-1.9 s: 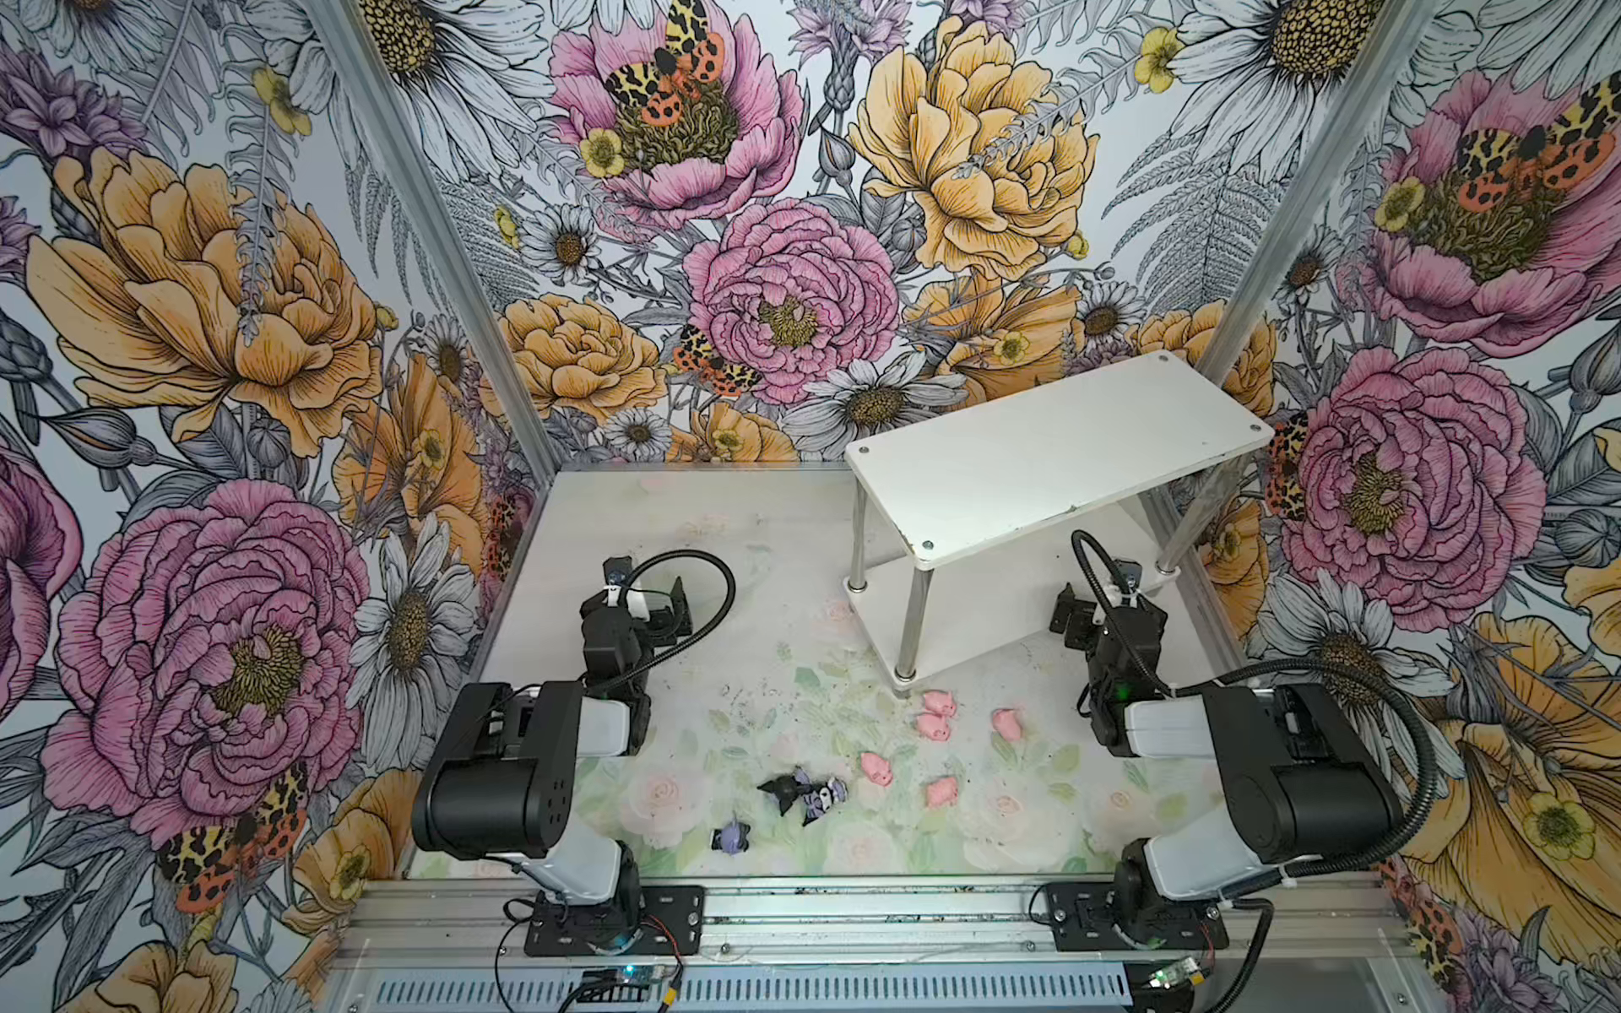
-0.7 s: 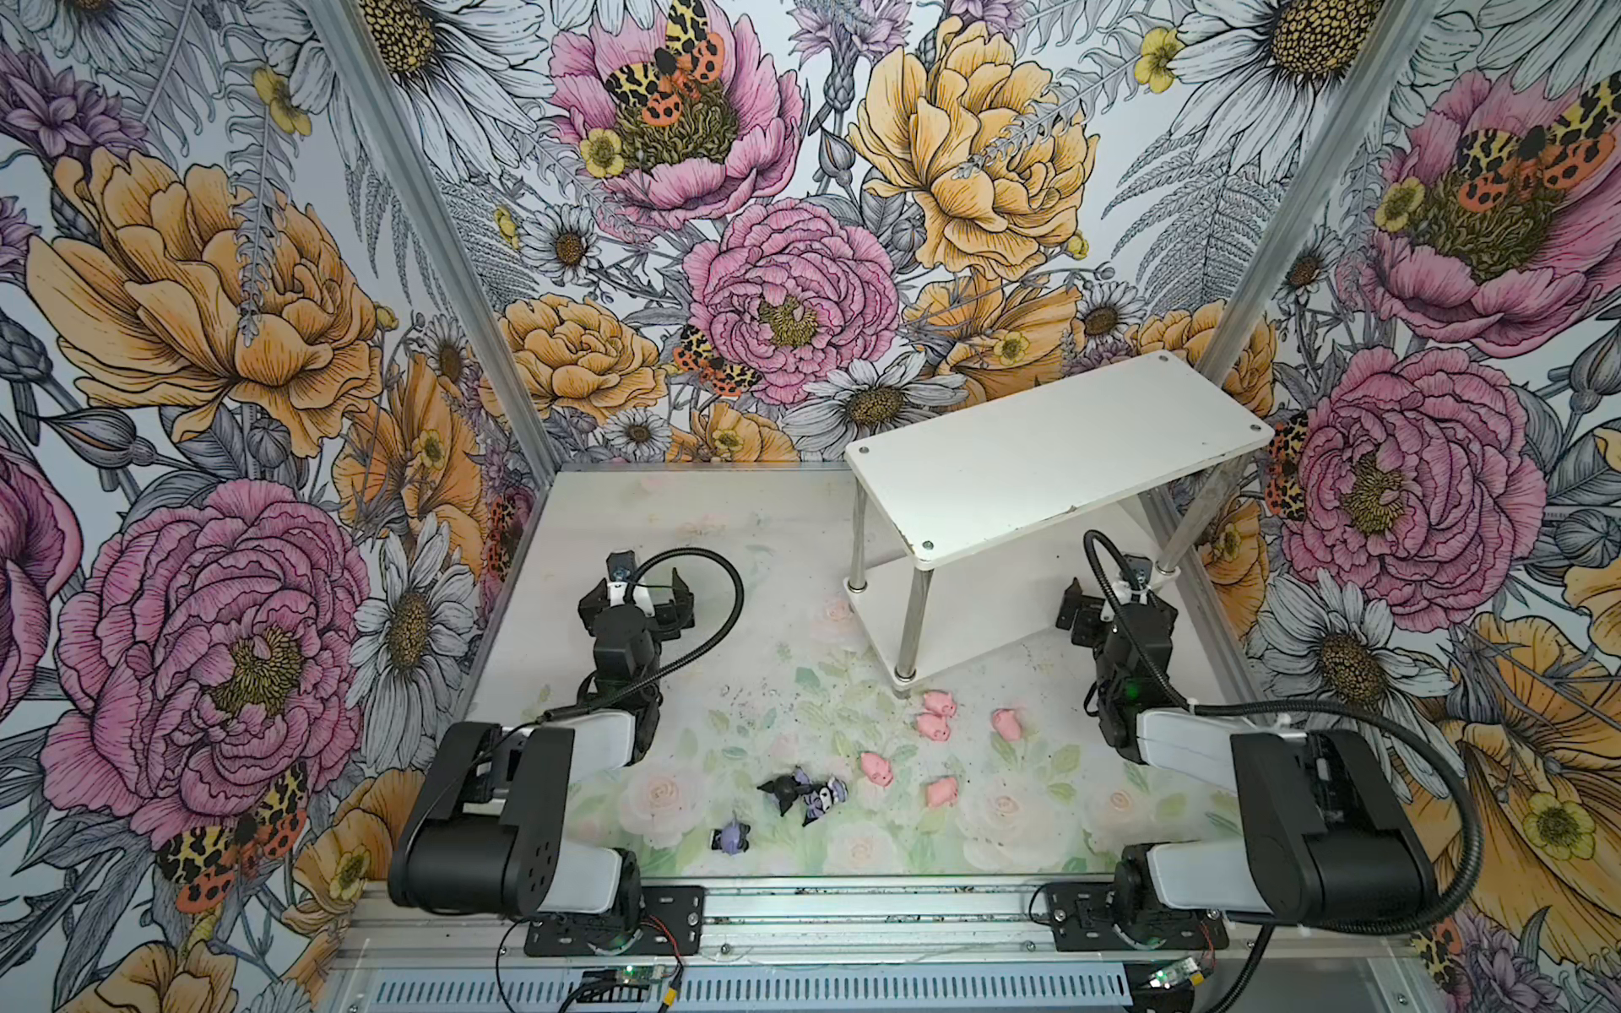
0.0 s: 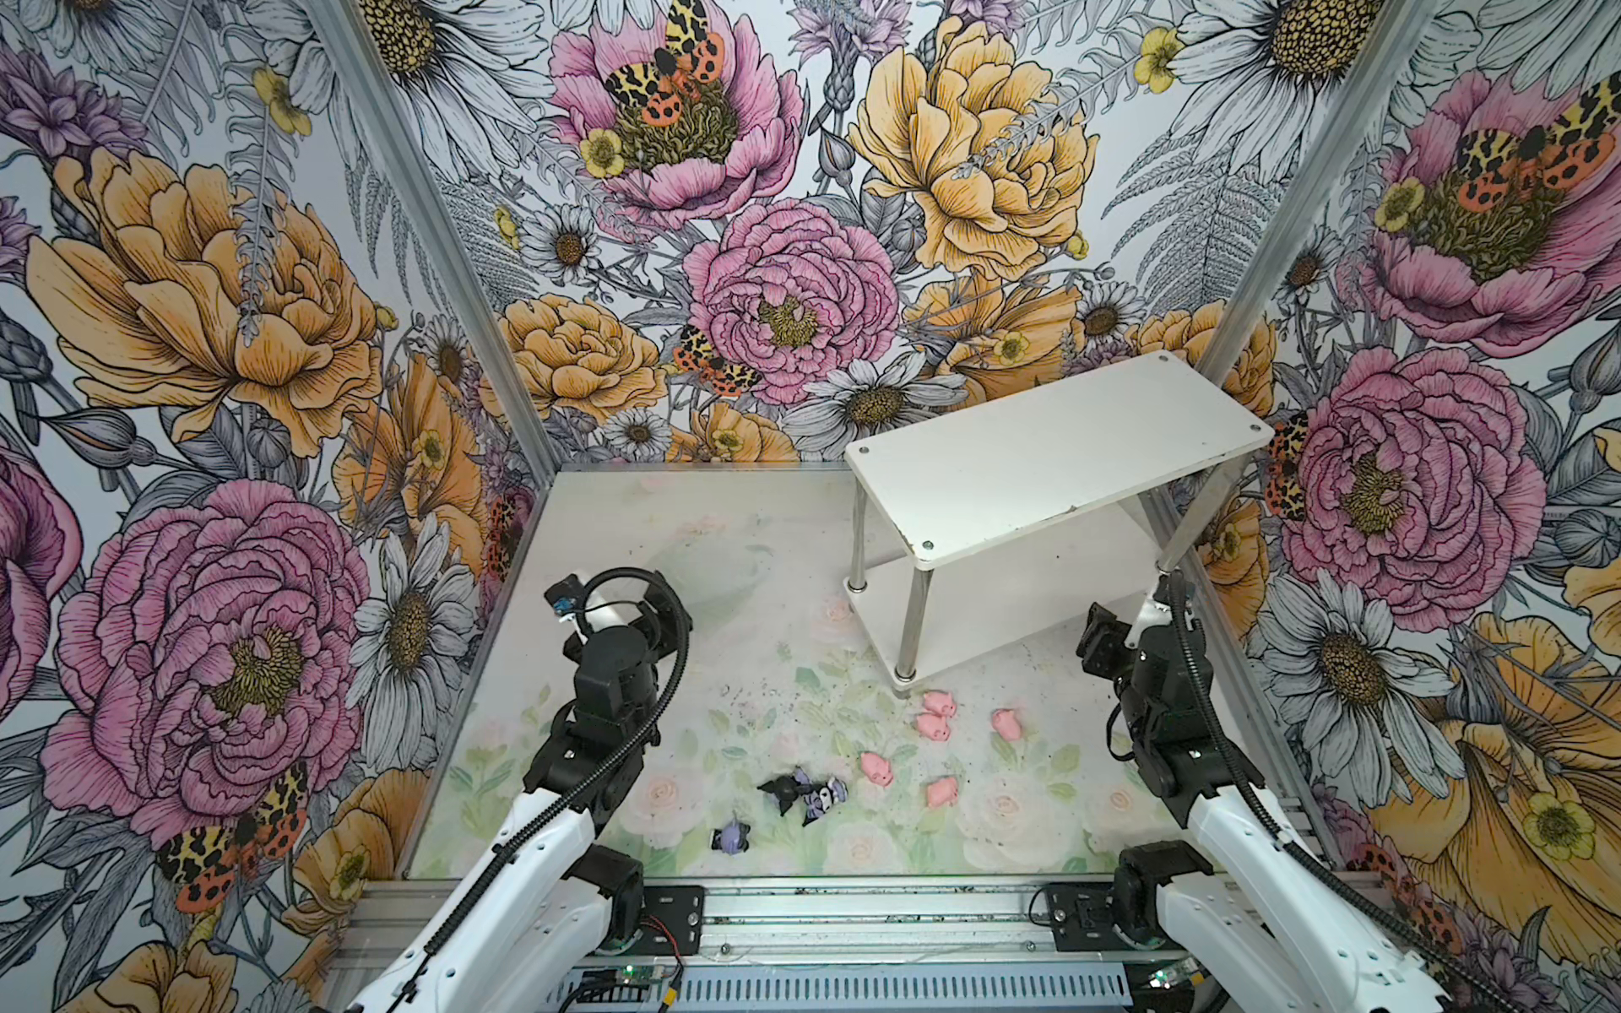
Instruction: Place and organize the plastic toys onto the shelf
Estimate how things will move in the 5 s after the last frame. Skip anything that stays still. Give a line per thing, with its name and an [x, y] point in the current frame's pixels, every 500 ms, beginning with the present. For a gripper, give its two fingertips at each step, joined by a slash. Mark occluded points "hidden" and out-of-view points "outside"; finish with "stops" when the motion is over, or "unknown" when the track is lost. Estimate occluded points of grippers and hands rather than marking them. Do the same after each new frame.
white two-tier shelf: [1038, 501] [1038, 501] [1038, 501] [1021, 486] [939, 472] [875, 473] stops
robot's left gripper: [607, 607]/[663, 576] [820, 623]/[888, 639] [889, 611]/[948, 636] [882, 572]/[890, 574] [767, 522]/[775, 521] [689, 516]/[707, 512] [655, 524]/[698, 510] [637, 621]/[684, 603] [627, 665]/[675, 643] [621, 667]/[670, 642] [638, 662]/[687, 640]
robot's right gripper: [1093, 607]/[1136, 621] [1049, 581]/[1077, 588] [1067, 579]/[1093, 588] [1069, 579]/[1095, 587] [1080, 586]/[1110, 594] [1063, 595]/[1097, 605] [988, 643]/[1026, 642] [877, 762]/[908, 735] [811, 814]/[835, 766] [812, 807]/[830, 767] [816, 772]/[833, 748]

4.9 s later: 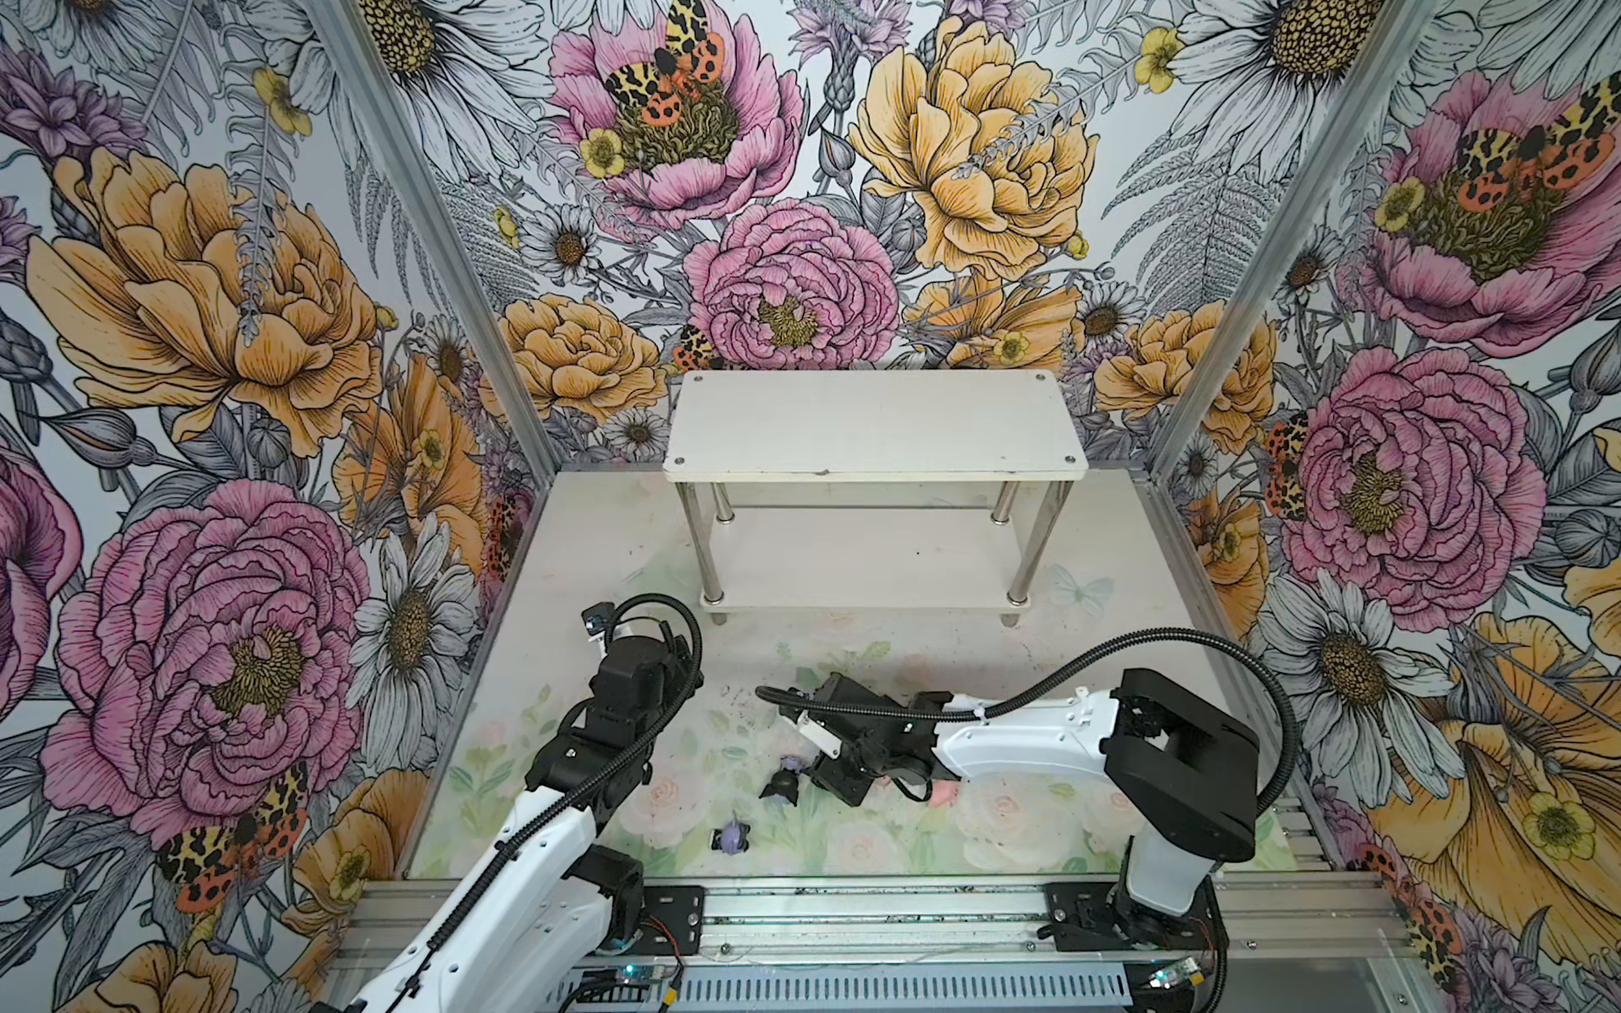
black and white figurine: hidden [841, 641] [839, 625] [844, 622] [840, 619] hidden hidden hidden [800, 598] hidden hidden
robot's left gripper: [634, 663]/[683, 640] [685, 661]/[741, 645] [775, 668]/[823, 671] [814, 645]/[855, 652] [834, 632]/[845, 635] [832, 619]/[844, 624] [844, 624]/[855, 630] [825, 614]/[872, 641] [709, 645]/[766, 649] [657, 672]/[716, 661] [654, 675]/[714, 662]
robot's right gripper: [817, 778]/[832, 753] [830, 664]/[848, 659] [830, 620]/[842, 623] [831, 617]/[842, 623] [828, 611]/[836, 618] [813, 595]/[843, 604] [818, 605]/[835, 609] [821, 606]/[837, 606] [789, 601]/[809, 595] [772, 559]/[794, 556] [756, 568]/[779, 566]

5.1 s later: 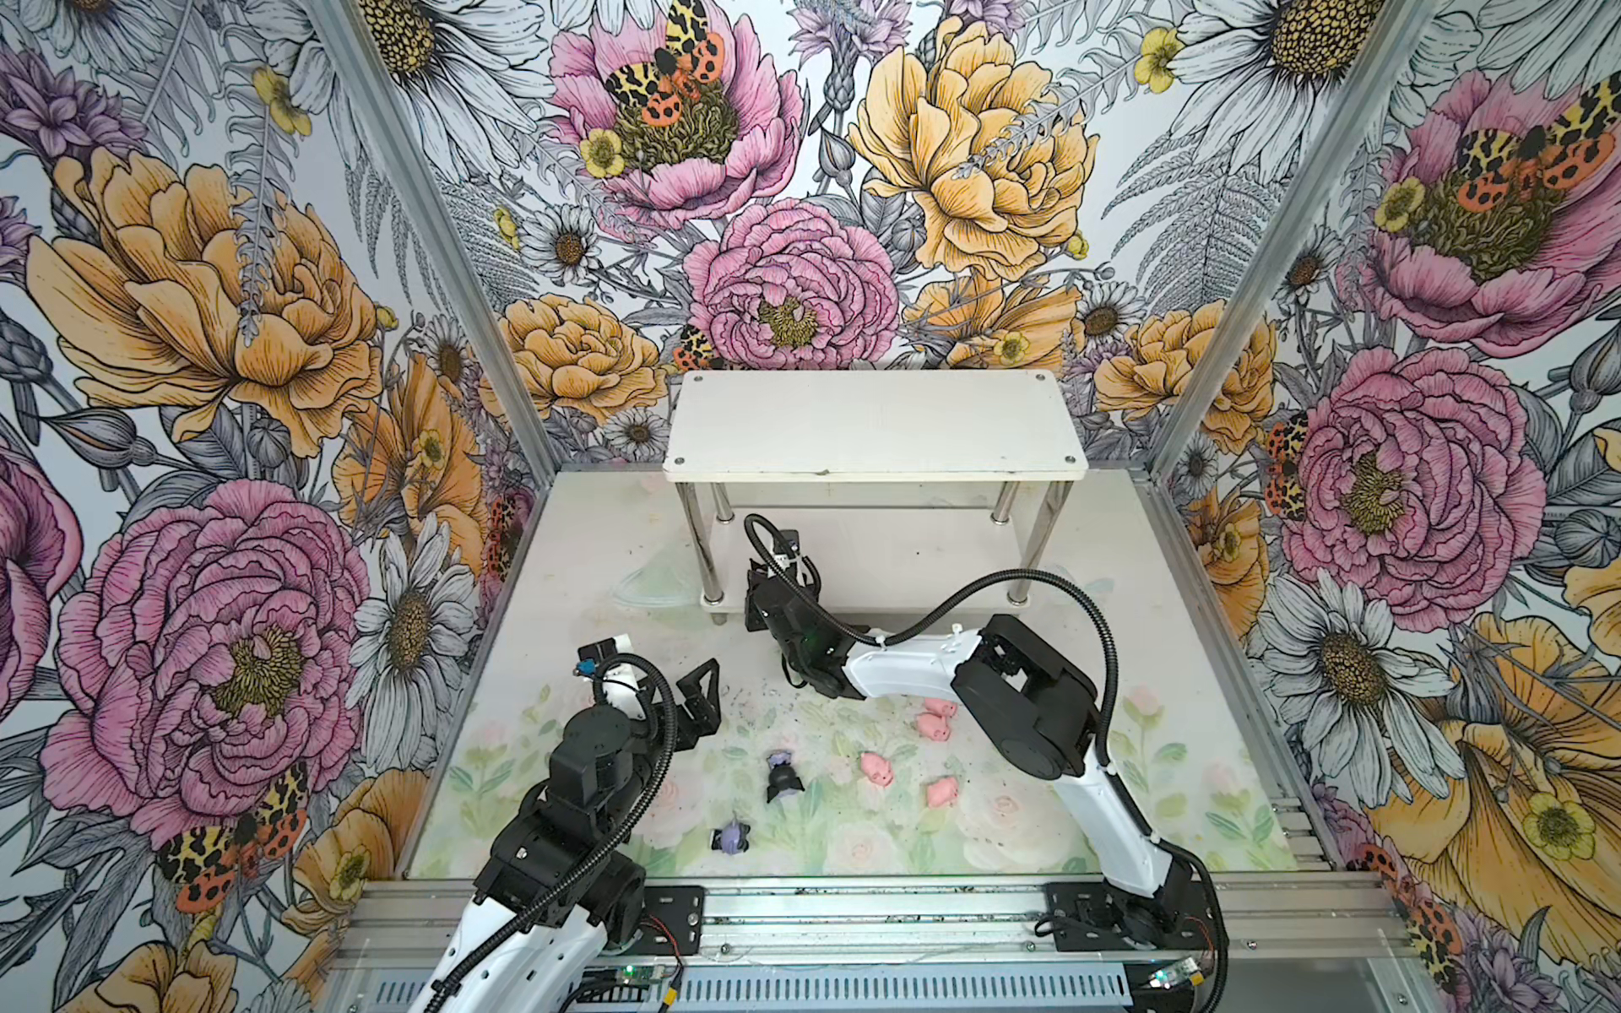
robot's left gripper: [656, 678]/[715, 664] [659, 675]/[718, 662] [659, 675]/[718, 662] [655, 679]/[714, 665] [663, 682]/[720, 668] [672, 695]/[725, 677] [697, 710]/[739, 697] [656, 700]/[699, 678] [630, 698]/[669, 670] [635, 694]/[674, 667] [639, 688]/[677, 662]
robot's right gripper: [754, 570]/[776, 568] [752, 570]/[782, 569] [746, 573]/[791, 572] [761, 591]/[814, 588] [794, 616]/[838, 610] [769, 747]/[807, 723] [777, 829]/[803, 794] [738, 860]/[764, 797] [725, 855]/[738, 802] [730, 829]/[740, 806] [809, 716]/[828, 708]

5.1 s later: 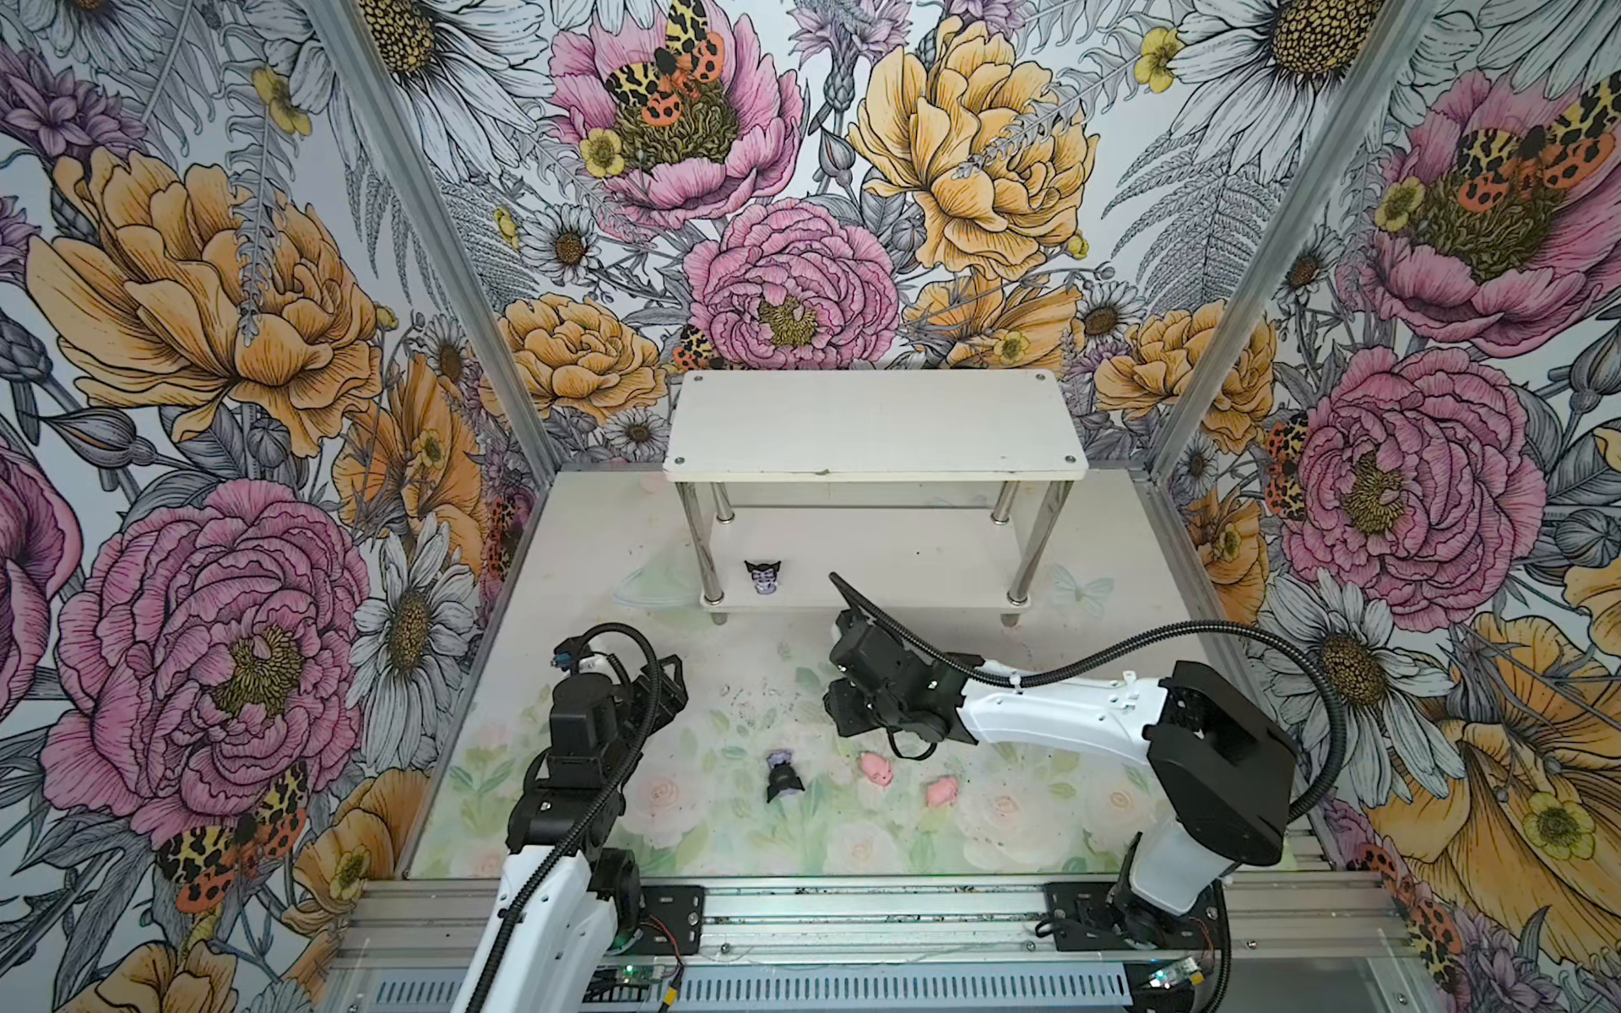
robot's right gripper: [828, 707]/[848, 702] [844, 707]/[864, 707] [837, 707]/[879, 708] [858, 674]/[886, 675] [836, 702]/[876, 688] [831, 709]/[868, 685] [837, 711]/[860, 695] [850, 684]/[870, 675] [851, 568]/[874, 567] [844, 569]/[866, 569] [839, 576]/[860, 577]

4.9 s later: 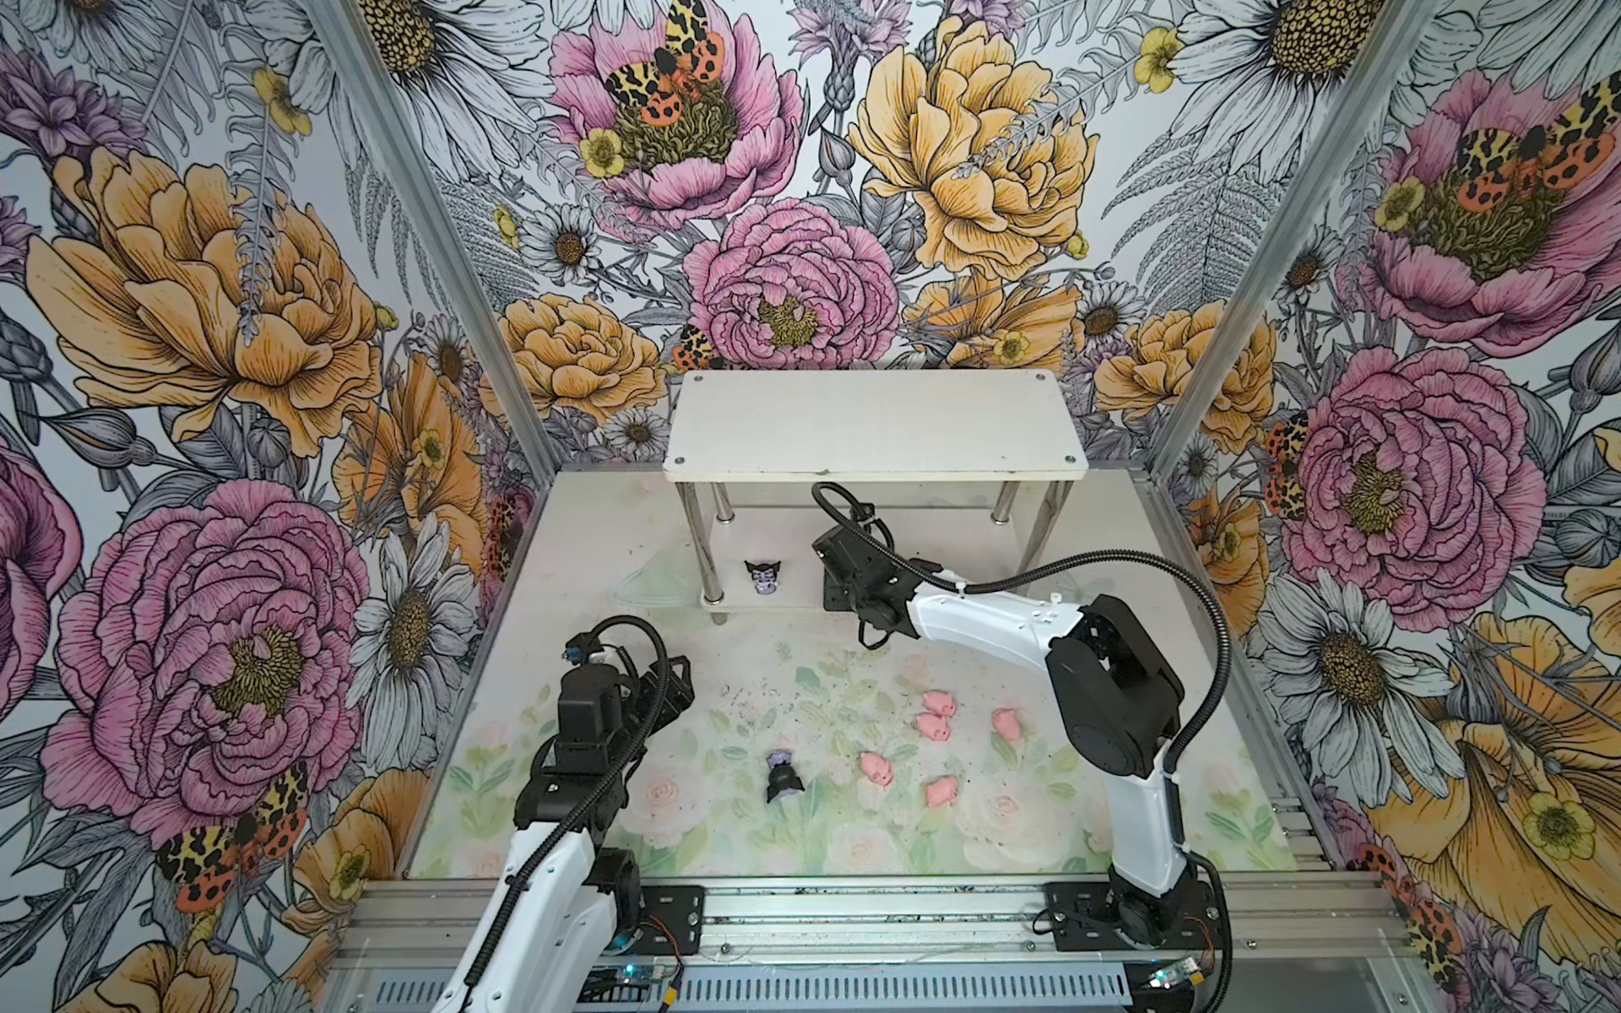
robot's right gripper: [840, 576]/[861, 576] [838, 577]/[859, 578] [832, 578]/[864, 580] [824, 579]/[864, 581] [816, 583]/[858, 586] [811, 581]/[853, 583] [807, 585]/[849, 586] [804, 592]/[848, 593] [819, 590]/[856, 592] stops

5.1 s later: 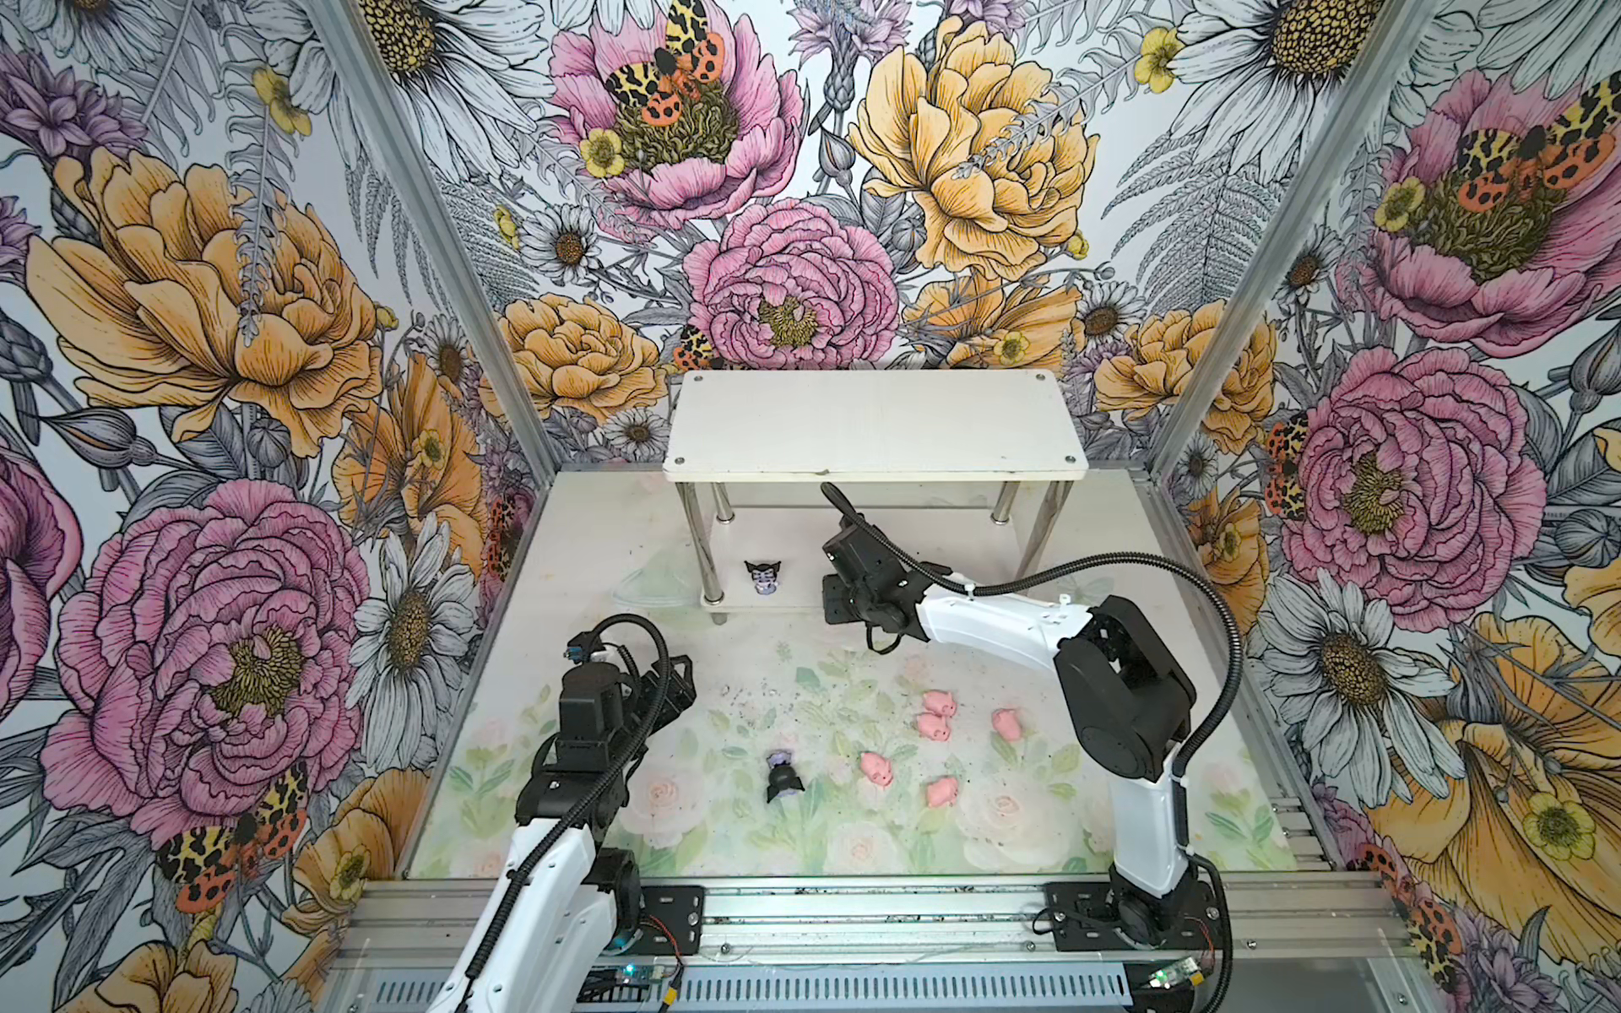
robot's left gripper: [648, 688]/[688, 661] [648, 690]/[689, 663] [648, 690]/[689, 663] [673, 684]/[715, 666] [724, 755]/[769, 749] [726, 756]/[764, 748] [707, 734]/[746, 720] [752, 730]/[807, 736] [771, 749]/[833, 775] [763, 747]/[808, 765] [763, 757]/[787, 764]
robot's right gripper: [828, 593]/[853, 591] [824, 591]/[847, 588] [819, 593]/[855, 587] [850, 603]/[893, 601] [825, 744]/[848, 731] [809, 800]/[810, 799] [804, 797]/[806, 796] [821, 730]/[826, 728] [884, 702]/[896, 698] [890, 714]/[903, 711] [887, 714]/[900, 711]

